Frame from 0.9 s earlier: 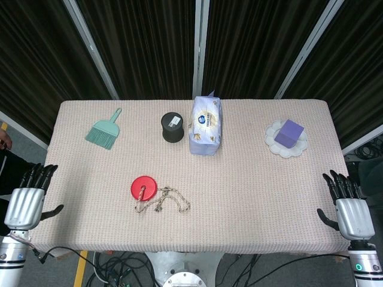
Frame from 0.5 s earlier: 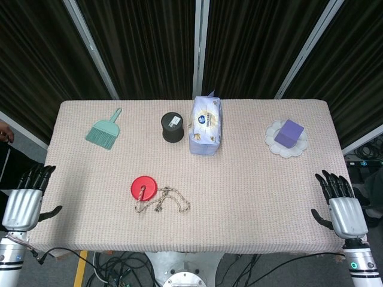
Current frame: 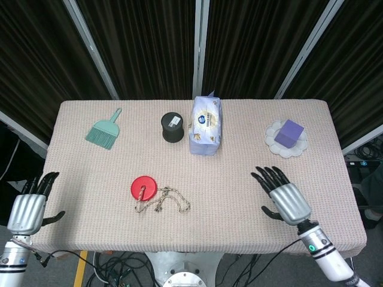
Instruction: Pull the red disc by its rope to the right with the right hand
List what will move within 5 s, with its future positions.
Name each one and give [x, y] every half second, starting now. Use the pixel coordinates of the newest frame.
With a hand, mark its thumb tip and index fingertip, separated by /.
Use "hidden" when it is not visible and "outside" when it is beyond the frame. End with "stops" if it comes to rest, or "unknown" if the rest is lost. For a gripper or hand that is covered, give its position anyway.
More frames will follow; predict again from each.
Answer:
red disc with rope: [144, 188] [144, 188] [144, 188] [144, 188] [144, 188] [144, 188] [144, 188] [144, 188] [144, 188] [148, 188] [171, 185]
left robot hand: [64, 212]/[58, 173] [59, 213]/[51, 175] [54, 216]/[45, 177] [51, 217]/[41, 179] [49, 218]/[37, 180] [47, 218]/[36, 180] [47, 218]/[35, 181] [47, 218]/[35, 181] [49, 218]/[38, 180] [53, 217]/[44, 178] [60, 215]/[52, 176]
right robot hand: [262, 207]/[251, 173] [205, 207]/[183, 181] [192, 210]/[168, 187] [192, 212]/[168, 191] [188, 211]/[167, 194] [186, 209]/[172, 197] [184, 207]/[176, 199] [183, 204]/[177, 198] [191, 197]/[187, 191] [218, 186]/[215, 180] [259, 178]/[257, 173]

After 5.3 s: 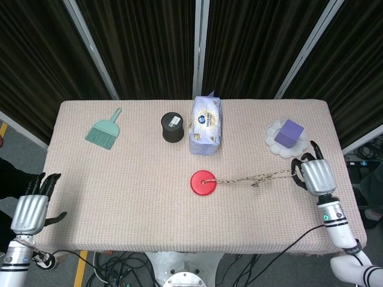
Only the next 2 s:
red disc with rope: [203, 183] [241, 182] [254, 181] stops
right robot hand: [294, 176]/[293, 172] [336, 179]/[336, 175] [313, 173]/[313, 168] [272, 174]/[267, 162] [248, 182]/[238, 161]

